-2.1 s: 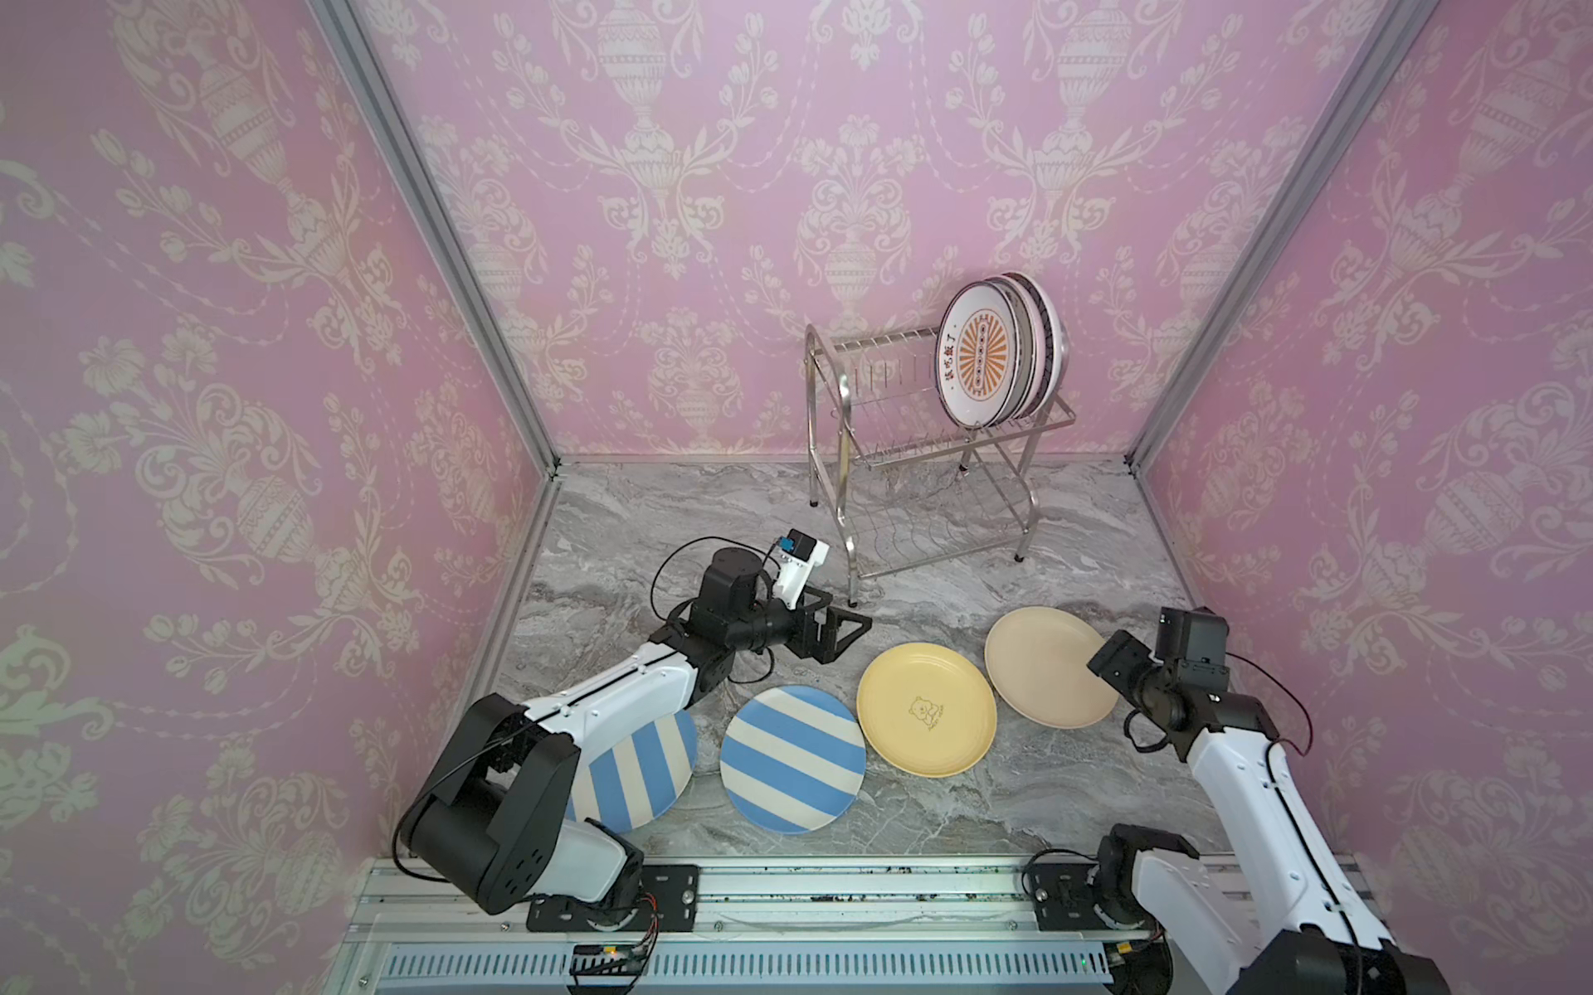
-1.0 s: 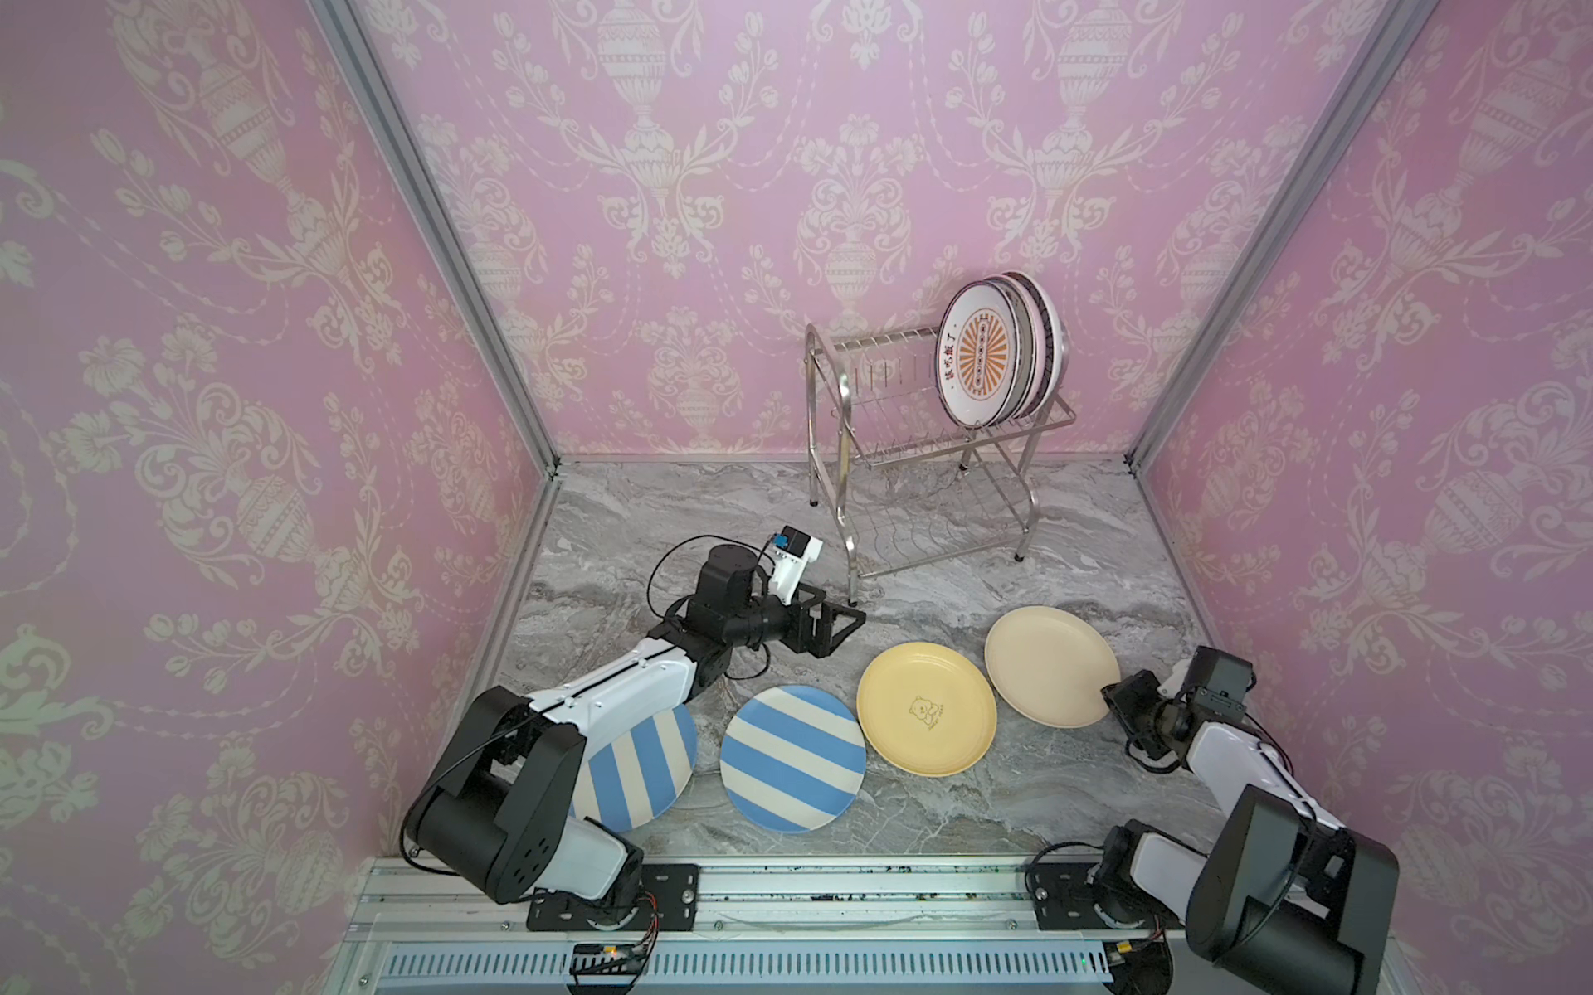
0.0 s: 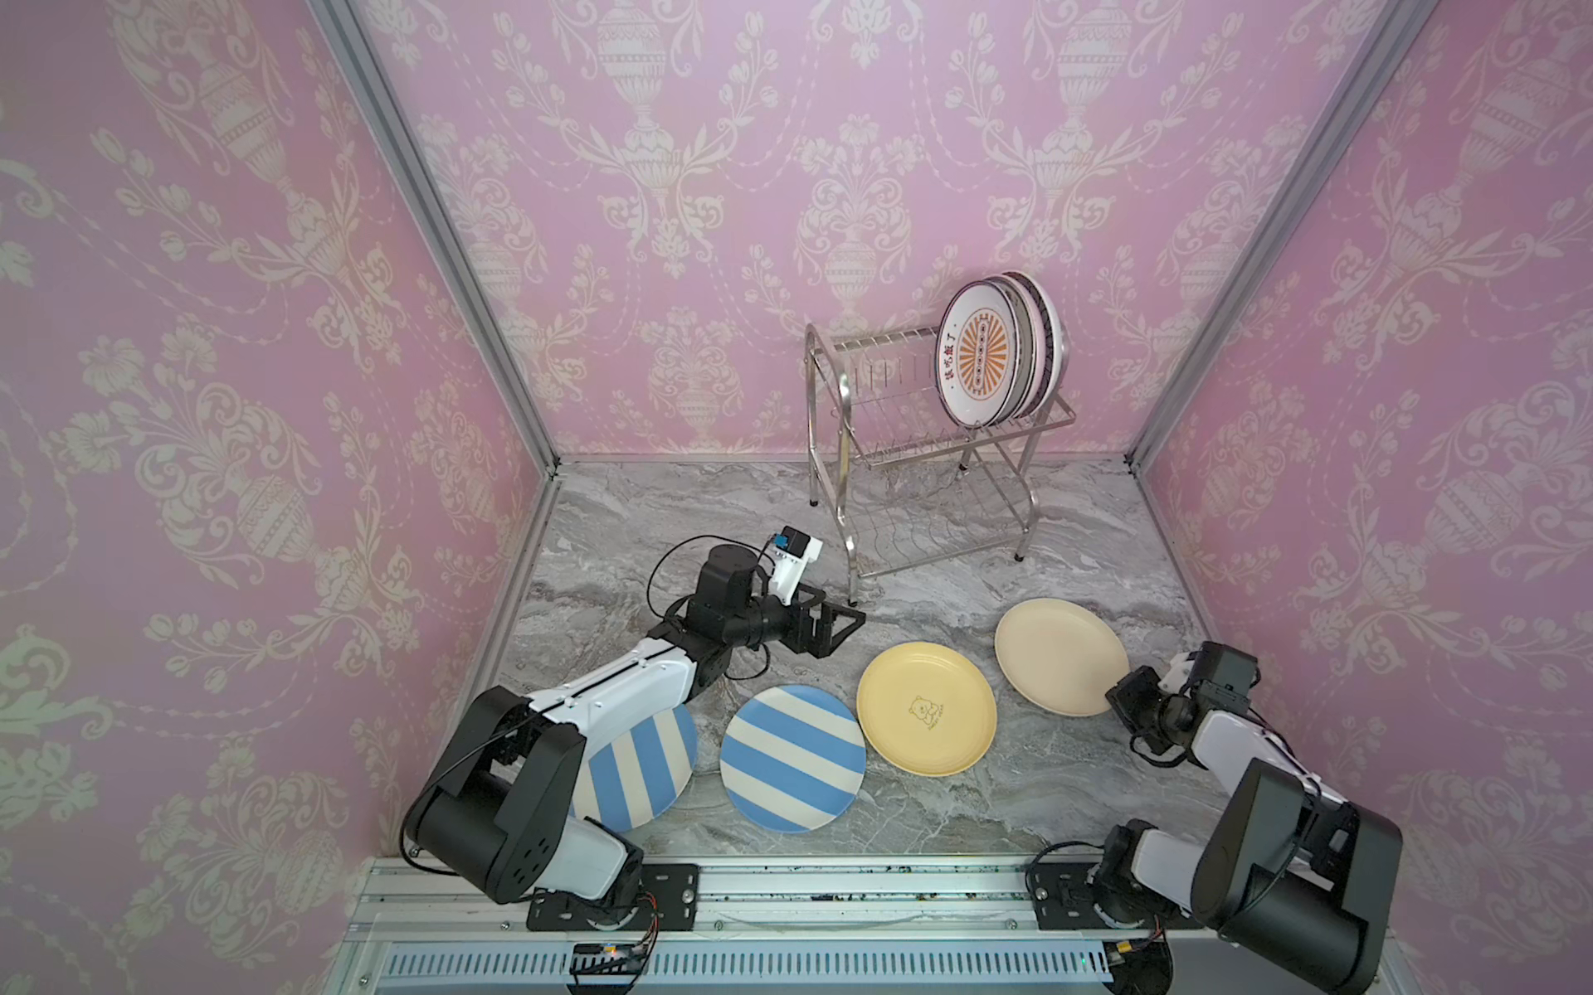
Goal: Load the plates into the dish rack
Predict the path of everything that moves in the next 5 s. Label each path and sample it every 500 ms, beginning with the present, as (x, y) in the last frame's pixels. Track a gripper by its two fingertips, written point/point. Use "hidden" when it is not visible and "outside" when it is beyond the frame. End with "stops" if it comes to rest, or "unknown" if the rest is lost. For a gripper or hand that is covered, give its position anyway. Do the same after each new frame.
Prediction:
cream plate: (1063, 657) (1083, 619) (1075, 526) (1017, 436) (969, 373) (952, 338) (953, 329) (953, 337) (949, 346) stops
robot's left gripper: (824, 596)/(863, 618) (821, 597)/(861, 618) (797, 557)/(841, 576) (783, 546)/(827, 564) stops
robot's right gripper: (1109, 694)/(1111, 697) (1149, 674)/(1151, 676) (1172, 533)/(1174, 534) (1106, 438)/(1109, 438) (1046, 365)/(1049, 365) (1030, 304)/(1033, 304) (1001, 314)/(1004, 313) (1012, 310)/(1015, 309) (1000, 320)/(1003, 319) (1003, 329)/(1005, 328) (999, 335)/(1010, 332)

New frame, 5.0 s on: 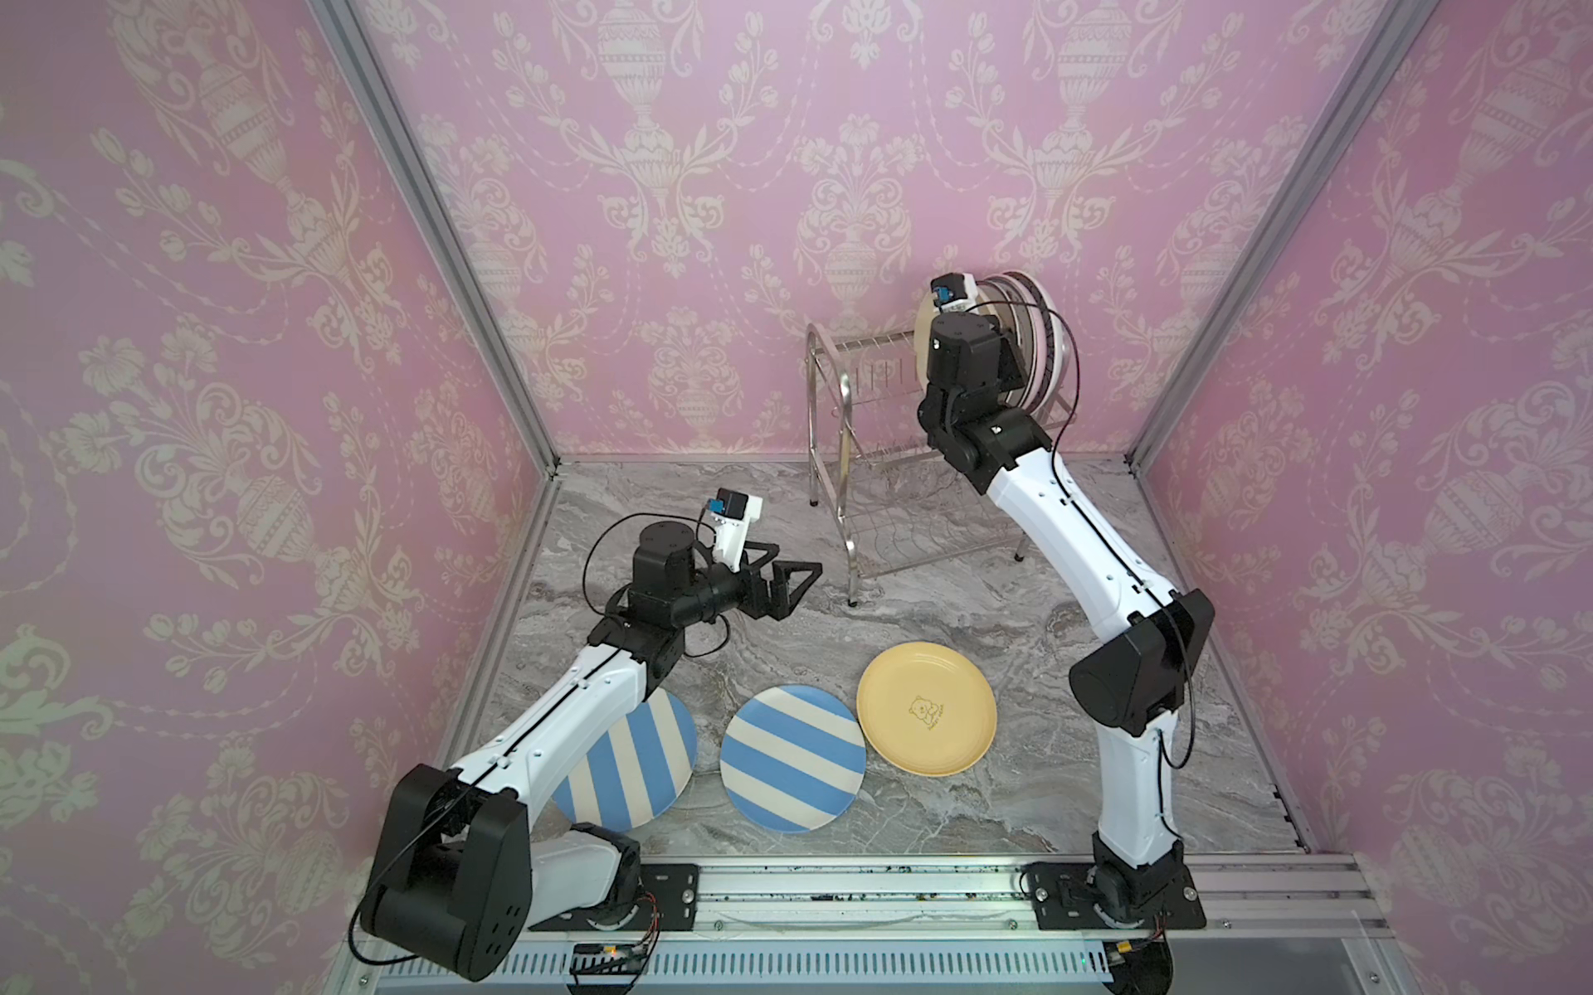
robot's left gripper: (778, 550)/(820, 569) (777, 554)/(820, 572) (777, 554)/(820, 572) (777, 554)/(819, 572) (777, 554)/(820, 572) (773, 557)/(817, 573) (765, 585)/(810, 597) (781, 604)/(825, 617) (801, 620)/(844, 633) (816, 644)/(857, 657) (833, 655)/(872, 669)
robot's right gripper: (999, 335)/(1010, 332) (982, 344)/(1008, 335) (983, 344)/(1019, 331) (988, 339)/(1045, 324) (973, 351)/(1041, 335) (985, 428)/(1055, 417) (999, 645)/(1054, 649) (985, 706)/(1035, 718) (972, 724)/(1019, 742) (973, 728)/(1012, 745) (971, 728)/(999, 743)

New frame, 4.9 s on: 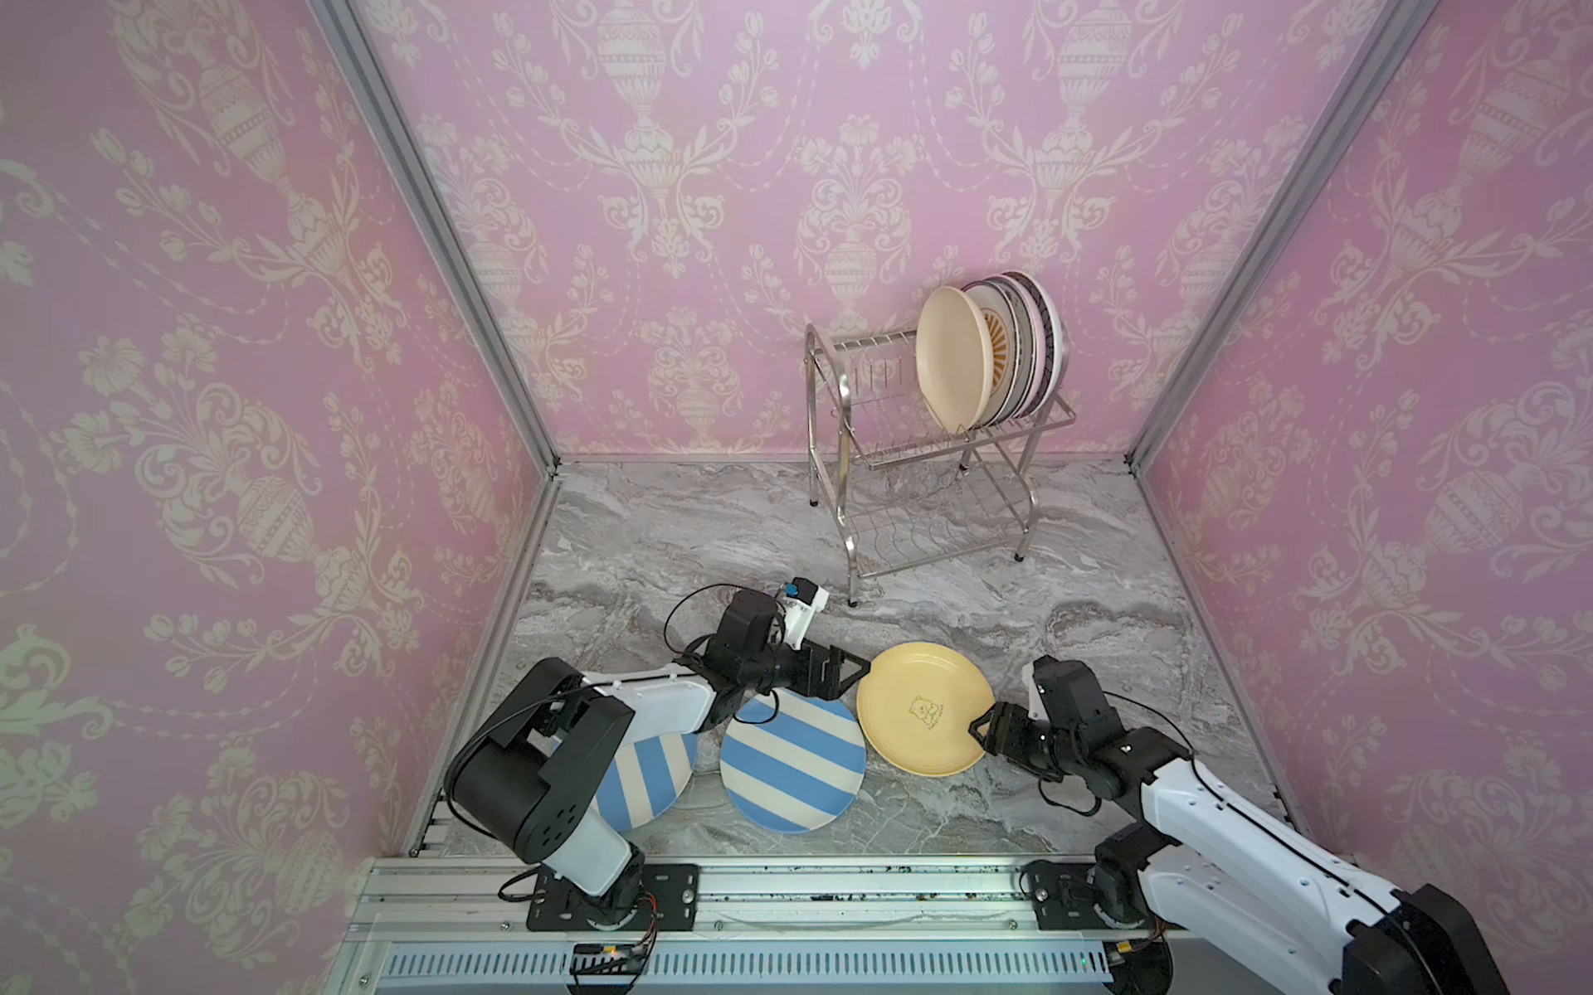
yellow plate: (926, 709) (926, 709) (926, 709) (930, 707) (943, 698) (959, 582) (967, 429) (956, 328) (926, 311) (921, 326) (921, 336)
robot's left gripper: (829, 655)/(869, 668) (847, 661)/(885, 676) (856, 667)/(896, 687) (857, 668)/(898, 690) (876, 671)/(916, 692) (845, 579)/(887, 599) (782, 526)/(827, 544) (788, 524)/(830, 541) (758, 523)/(798, 532) stops
robot's right gripper: (971, 729)/(1002, 745) (973, 723)/(993, 734) (975, 718)/(987, 726) (982, 725)/(989, 729) (998, 723)/(1000, 724) (1064, 599)/(1067, 600) (1064, 406)/(1067, 405) (1032, 325)/(1035, 325) (982, 296)/(985, 295) (961, 300)/(964, 299) (963, 305)/(965, 304)

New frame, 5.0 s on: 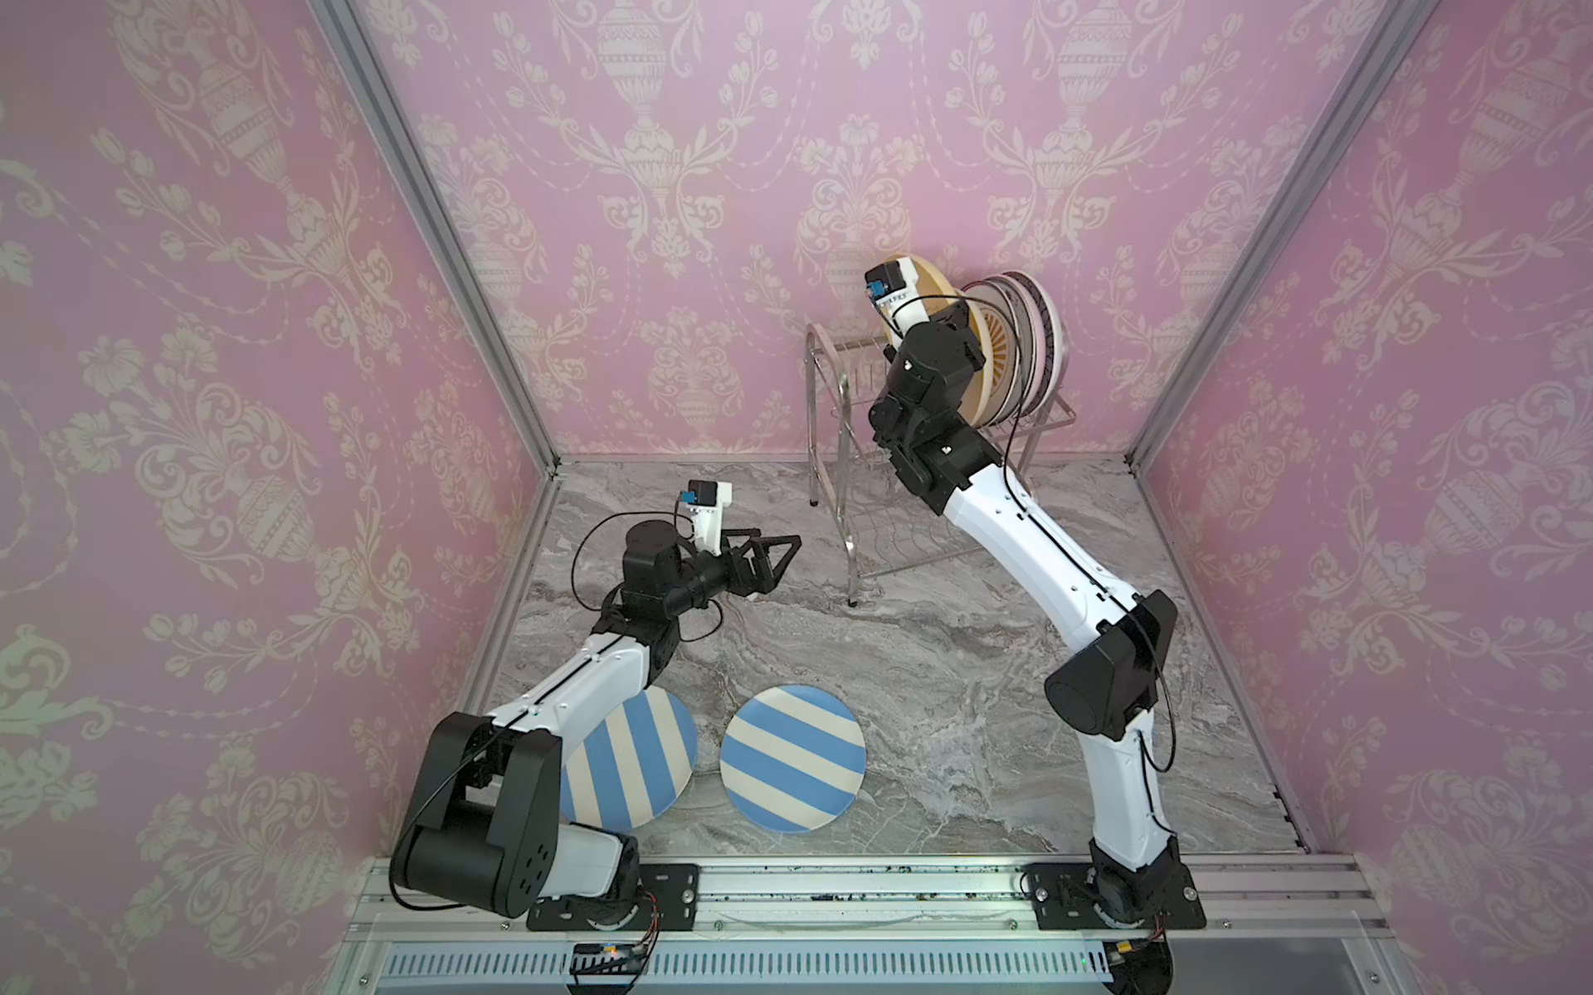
robot's left gripper: (759, 533)/(798, 541) (757, 535)/(797, 543) (755, 536)/(796, 544) (755, 536)/(796, 544) (755, 538)/(796, 547) (761, 532)/(801, 541) (790, 513)/(828, 527) (807, 499)/(845, 519) stops
robot's right gripper: (963, 305)/(965, 304) (961, 314)/(963, 313) (960, 318)/(963, 317) (960, 317)/(962, 316) (953, 319)/(955, 318) (953, 325)/(955, 324) (951, 333)/(954, 332) (954, 342)/(957, 341) (932, 354)/(942, 350) (936, 354)/(951, 348) (940, 352)/(964, 343)

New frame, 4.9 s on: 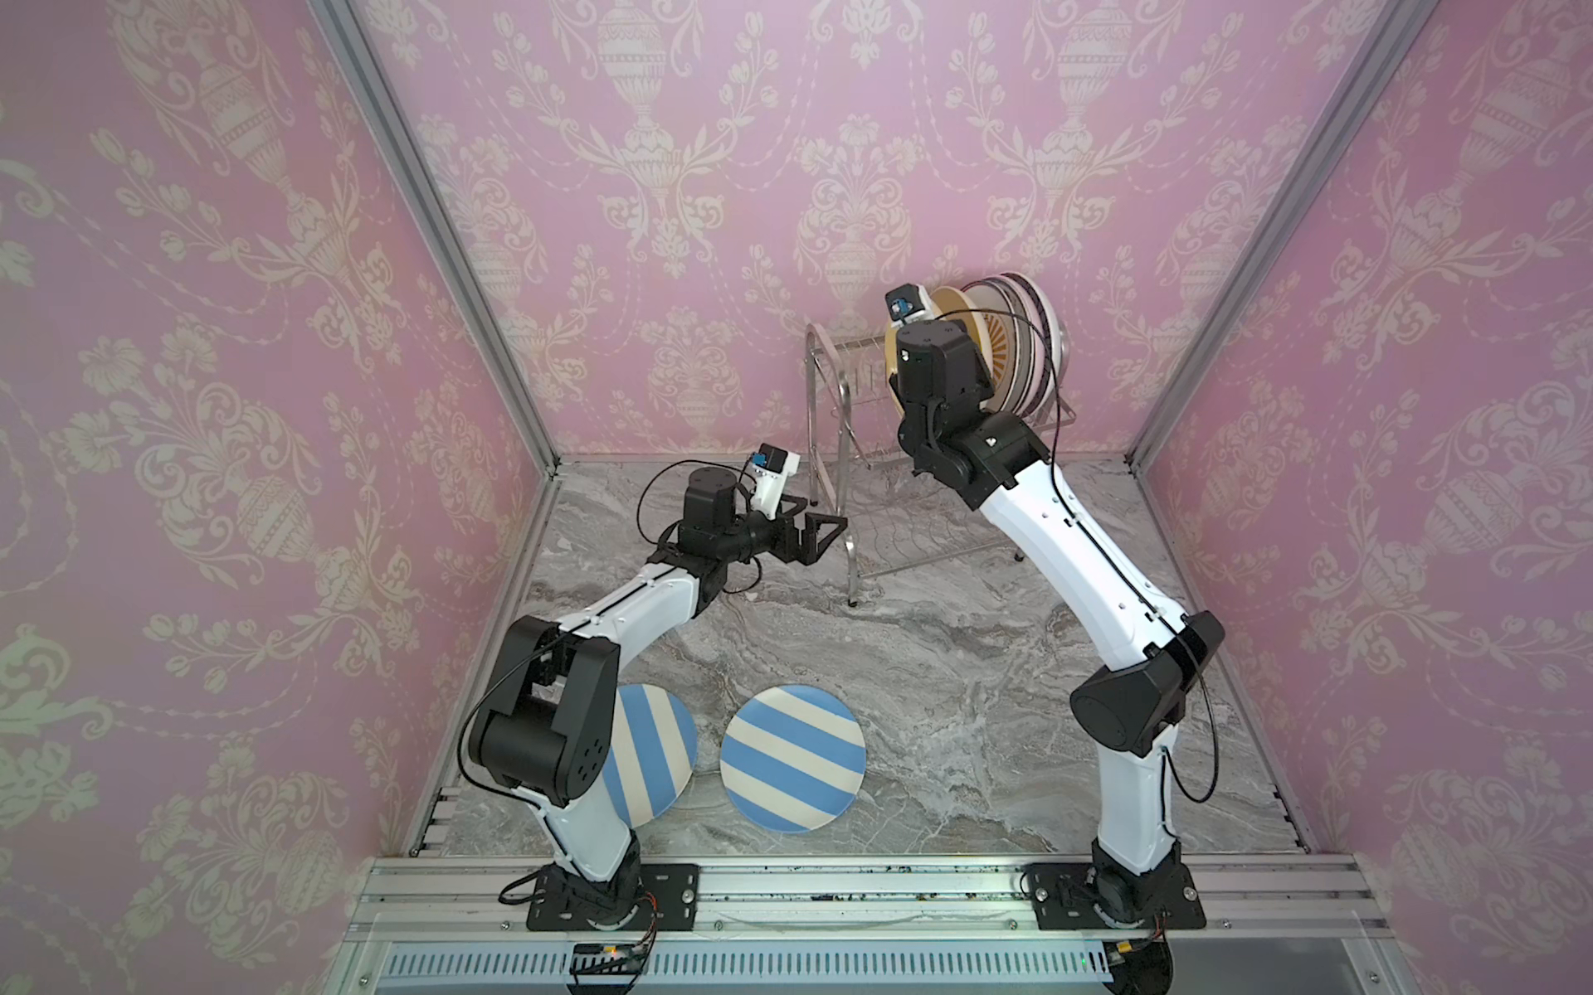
robot's left gripper: (806, 503)/(845, 523) (805, 506)/(844, 525) (798, 506)/(839, 524) (745, 507)/(796, 519) (707, 571)/(761, 572) (702, 630)/(754, 622) (715, 679)/(768, 671) (717, 724)/(773, 713) (719, 735)/(774, 721) (725, 738)/(780, 724) (738, 736)/(791, 725)
robot's right gripper: (943, 351)/(964, 343) (930, 360)/(967, 345) (923, 359)/(986, 337) (945, 419)/(1016, 397) (964, 661)/(1012, 647) (901, 746)/(930, 744) (858, 768)/(882, 768) (848, 771)/(870, 771) (848, 765)/(868, 767) (842, 759)/(858, 762) (839, 753)/(845, 757)

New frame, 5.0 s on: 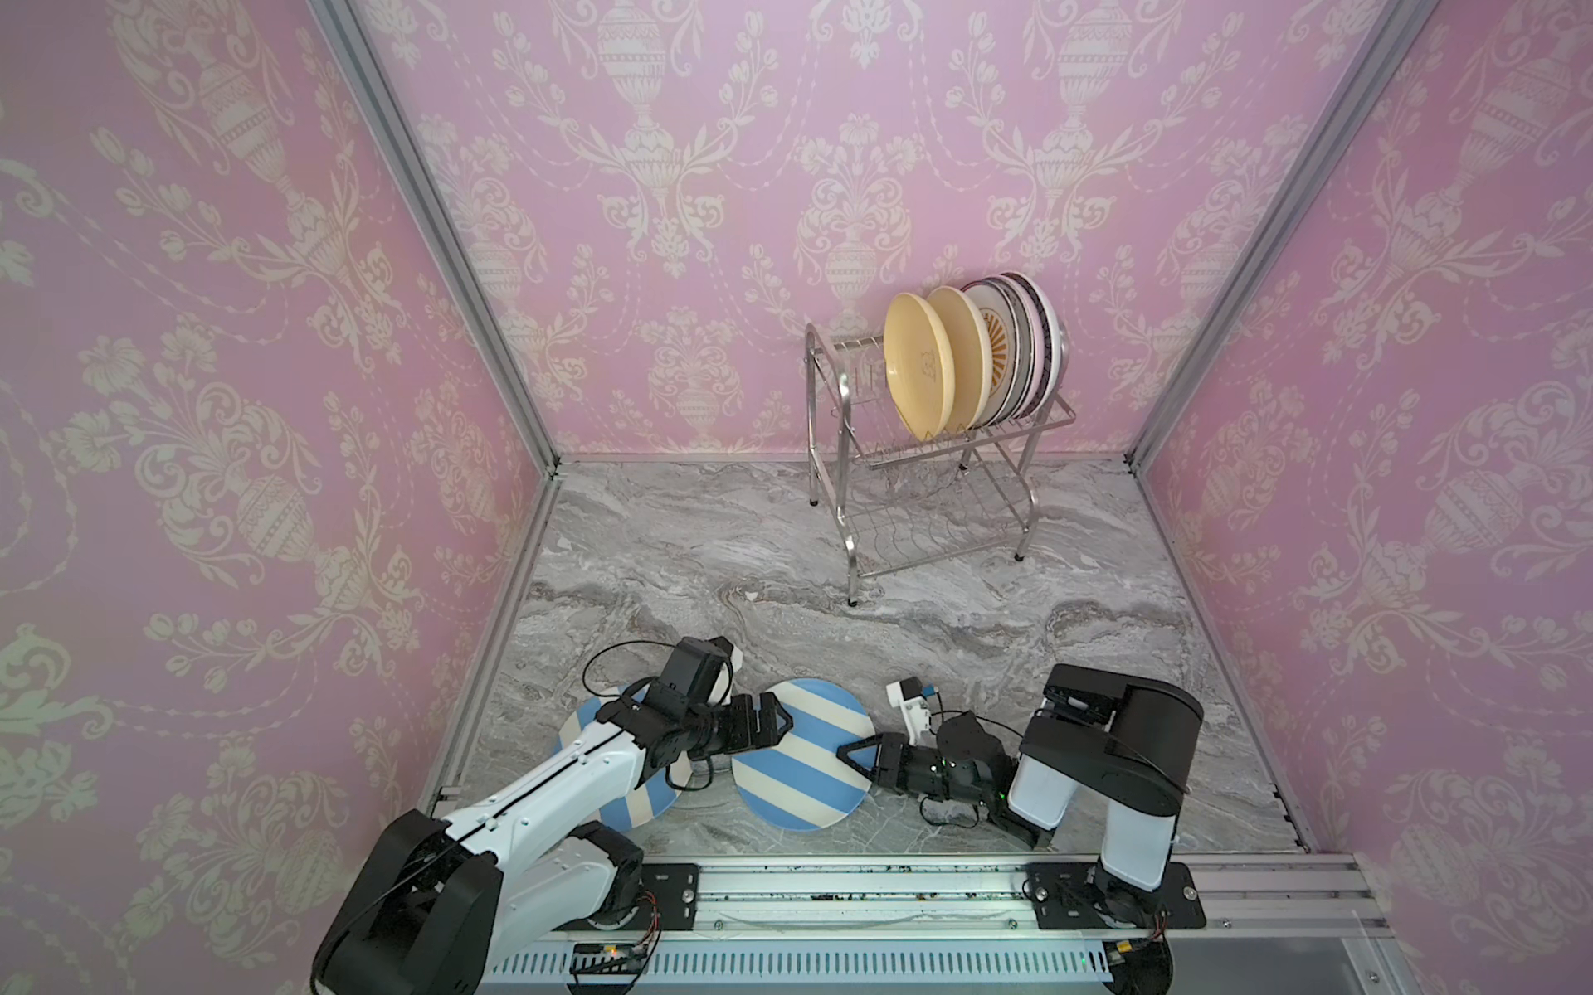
blue and white striped plate: (804, 754) (811, 741) (849, 706) (955, 534) (924, 400) (893, 348) (887, 339) (887, 341) (888, 349) stops
robot's left gripper: (738, 736)/(791, 725) (743, 728)/(795, 717) (751, 671)/(803, 665) (746, 594)/(797, 590) (695, 584)/(747, 573) (669, 597)/(720, 581) (664, 605)/(716, 588) stops
robot's right gripper: (838, 753)/(845, 757) (849, 735)/(851, 736) (885, 695)/(887, 695) (1007, 540)/(1010, 539) (943, 407)/(947, 406) (923, 340)/(927, 340) (896, 346)/(899, 345) (919, 334)/(922, 333) (906, 350)/(909, 349) stops

